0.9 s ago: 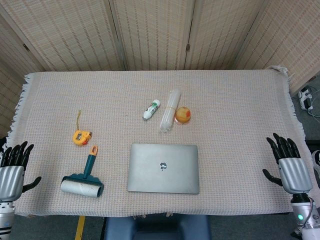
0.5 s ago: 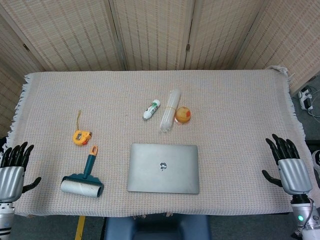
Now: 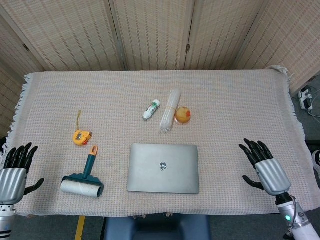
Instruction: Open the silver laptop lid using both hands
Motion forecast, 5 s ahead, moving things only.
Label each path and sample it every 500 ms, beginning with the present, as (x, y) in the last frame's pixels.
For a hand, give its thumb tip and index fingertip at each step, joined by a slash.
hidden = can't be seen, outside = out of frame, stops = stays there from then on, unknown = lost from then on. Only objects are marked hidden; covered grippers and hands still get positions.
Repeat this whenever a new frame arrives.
silver laptop: (163, 168) (163, 168) (163, 168) (163, 168) (163, 167) (162, 165) (162, 162) (162, 158) (162, 155) stops
left robot hand: (43, 179)/(38, 146) (51, 181)/(48, 149) (56, 182)/(55, 149) (58, 181)/(57, 149) (58, 181)/(55, 148) (58, 181)/(57, 148) (65, 182)/(67, 151) (86, 190)/(94, 164) (102, 194)/(115, 176) (116, 193)/(130, 177) (126, 189)/(140, 174)
right robot hand: (243, 176)/(239, 145) (203, 191)/(188, 165) (179, 198)/(159, 175) (168, 197)/(146, 176) (163, 194)/(142, 174) (159, 191)/(140, 174) (157, 187)/(139, 173) (156, 181)/(139, 169) (155, 178)/(138, 165) (155, 176)/(138, 163) (155, 175)/(138, 161)

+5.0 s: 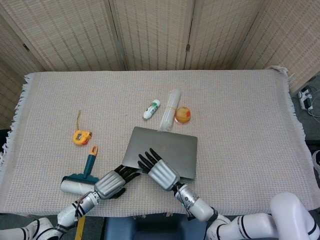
silver laptop: (162, 154) (162, 152) (162, 151) (162, 150) (163, 149) (165, 146) (166, 144) (166, 142) (166, 139) (166, 136) (165, 134)
clear plastic bundle: (170, 110) (170, 110) (170, 109) (170, 109) (170, 109) (170, 108) (170, 106) (169, 105) stops
right robot hand: (155, 175)/(138, 161) (155, 174)/(139, 161) (157, 173)/(141, 160) (159, 172)/(144, 159) (161, 168)/(146, 155) (166, 158)/(151, 141) (173, 144)/(159, 126) (180, 131)/(167, 111) (183, 117)/(171, 97) (188, 109)/(179, 89) (193, 102)/(187, 80)

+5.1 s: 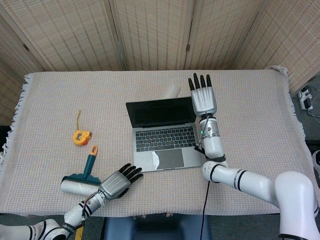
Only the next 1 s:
left robot hand: (129, 188)/(143, 175) (129, 187)/(143, 173) (115, 178)/(129, 160)
right robot hand: (194, 101)/(189, 79) (193, 100)/(187, 77) (205, 113)/(195, 89)

